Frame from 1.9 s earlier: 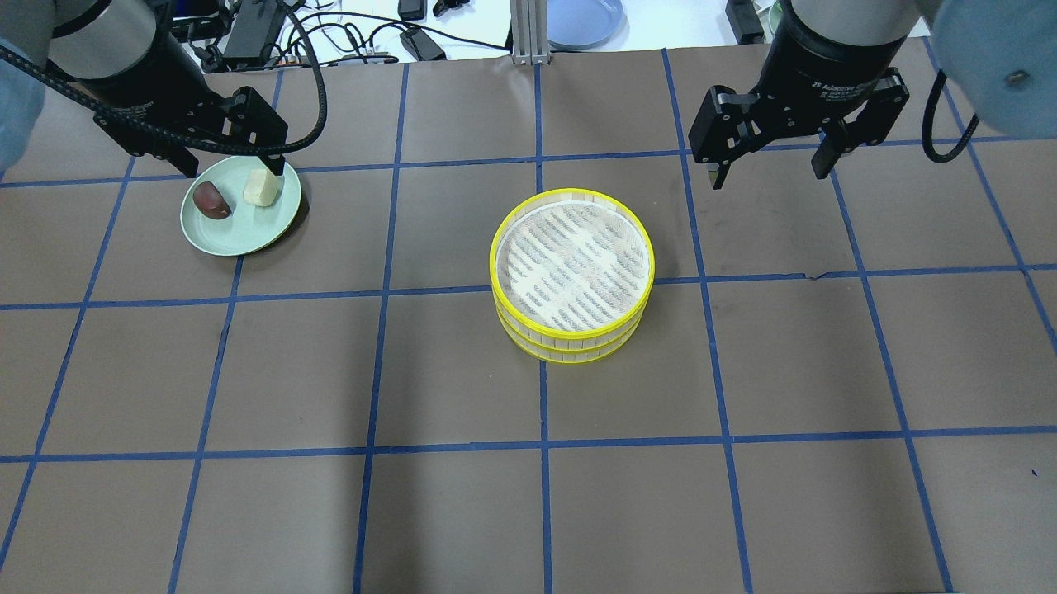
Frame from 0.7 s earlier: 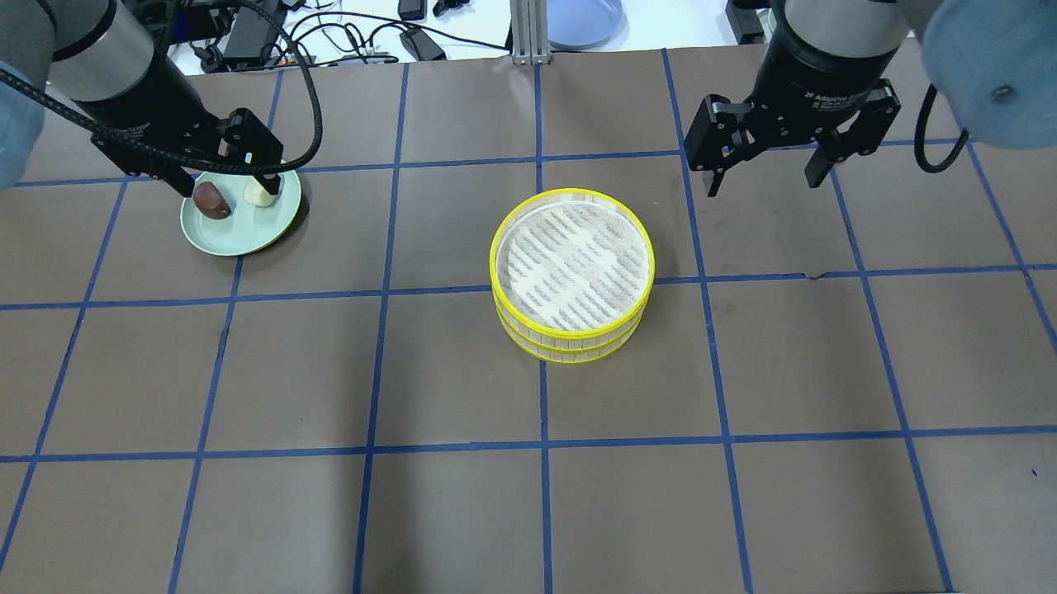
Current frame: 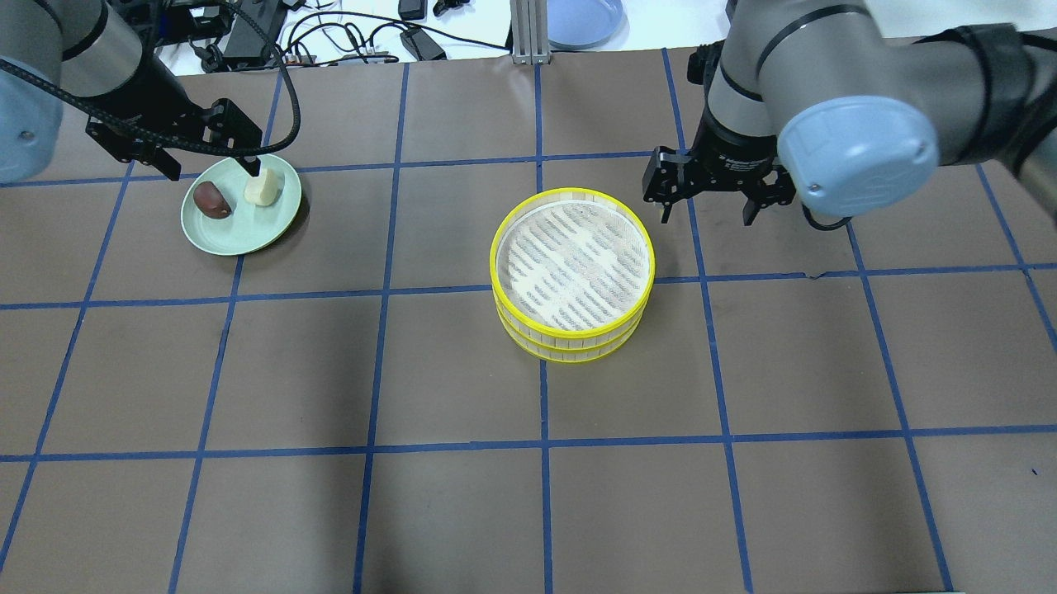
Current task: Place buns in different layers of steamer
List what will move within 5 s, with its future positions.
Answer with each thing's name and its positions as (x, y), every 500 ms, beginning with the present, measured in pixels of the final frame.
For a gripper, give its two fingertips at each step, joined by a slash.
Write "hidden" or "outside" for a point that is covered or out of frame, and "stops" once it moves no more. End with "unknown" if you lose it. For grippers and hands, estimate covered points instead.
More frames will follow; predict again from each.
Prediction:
yellow-rimmed steamer upper layer: (571, 269) (571, 269) (573, 254) (574, 240) (657, 212) (760, 188) (769, 187) (803, 182) (857, 172) (866, 178) (875, 184)
white bun: (261, 188) (261, 188) (261, 188) (260, 189) (257, 187) (260, 173) (350, 139) (473, 165) (560, 230) (573, 239) (586, 247)
robot's left gripper: (184, 175)/(257, 171) (197, 158)/(259, 157) (211, 174)/(263, 172) (232, 181)/(276, 180) (247, 187)/(276, 186) (260, 168)/(267, 168) (350, 143)/(355, 141) (480, 169)/(484, 166) (556, 235)/(561, 233) (574, 267)/(596, 258) (549, 262)/(605, 243)
robot's right gripper: (668, 214)/(744, 217) (627, 235)/(690, 237) (639, 246)/(663, 246) (652, 237)/(658, 237) (718, 201)/(726, 201) (857, 174)/(866, 174) (869, 173)/(877, 173) (898, 169)/(907, 168) (958, 161)/(967, 160) (989, 163)/(997, 164) (977, 174)/(986, 174)

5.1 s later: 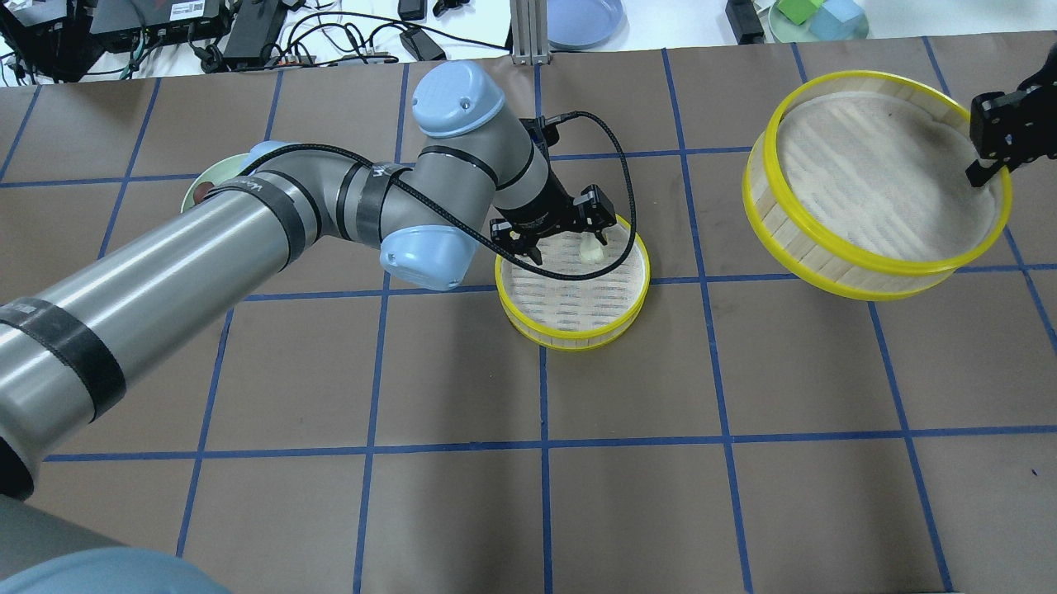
yellow-rimmed steamer upper layer: (877, 185) (790, 183) (706, 194) (630, 219) (580, 250) (578, 254) stops
brown bun: (211, 200) hidden (211, 200) (211, 200) (211, 200) (211, 200) (211, 201) (209, 198) (239, 182) (295, 158) (404, 166)
robot's left gripper: (543, 258)/(601, 240) (524, 243)/(582, 225) (475, 200)/(532, 182) (309, 157)/(364, 154) (220, 171)/(273, 181) (194, 182)/(241, 199) (190, 188)/(233, 207) (206, 196)/(225, 205) (210, 176)/(220, 179) (279, 148)/(288, 148) (397, 156)/(407, 154)
robot's right gripper: (974, 177)/(982, 177) (891, 175)/(899, 175) (783, 182)/(790, 182) (721, 203)/(728, 203) (656, 240)/(662, 240) (653, 244)/(660, 243) (649, 247)/(656, 247) (647, 250)/(657, 249) (658, 172)/(713, 170) (709, 141)/(802, 141) (716, 185)/(811, 184)

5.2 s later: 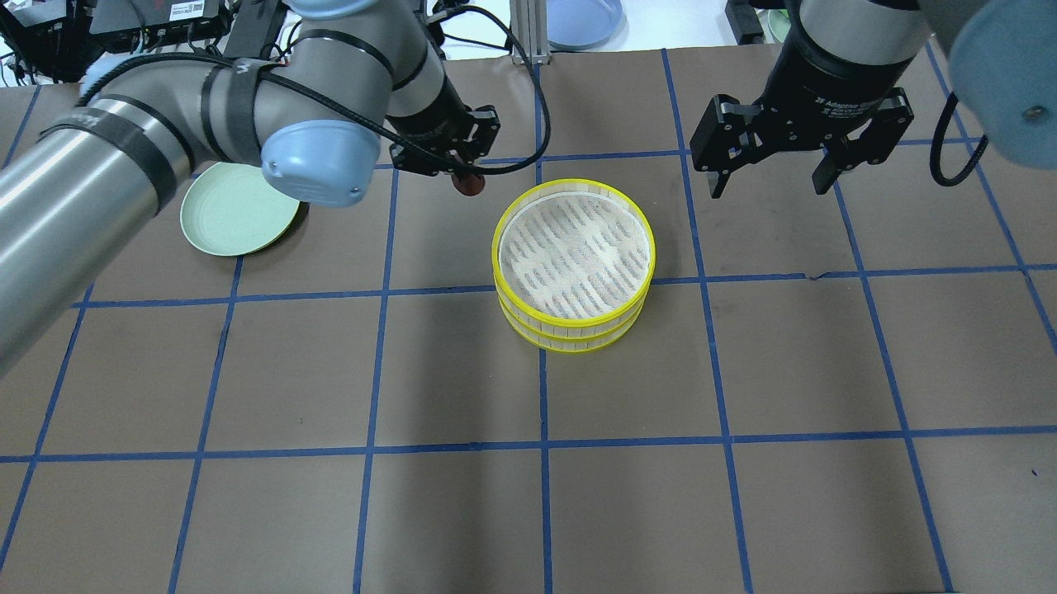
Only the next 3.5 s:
brown bun: (467, 178) (538, 223) (559, 244) (543, 260) (537, 266) stops
robot's left gripper: (463, 176)/(473, 172) (554, 228)/(563, 224) (558, 243)/(585, 231) (536, 236)/(598, 210) (435, 179)/(501, 163) (301, 161)/(374, 156) (245, 191)/(325, 196) (230, 208)/(313, 214)
robot's right gripper: (717, 187)/(811, 185) (713, 160)/(805, 155) (714, 162)/(805, 158) (718, 167)/(810, 162) (719, 165)/(811, 161) (725, 169)/(817, 163) (733, 167)/(826, 160) (733, 167)/(829, 159)

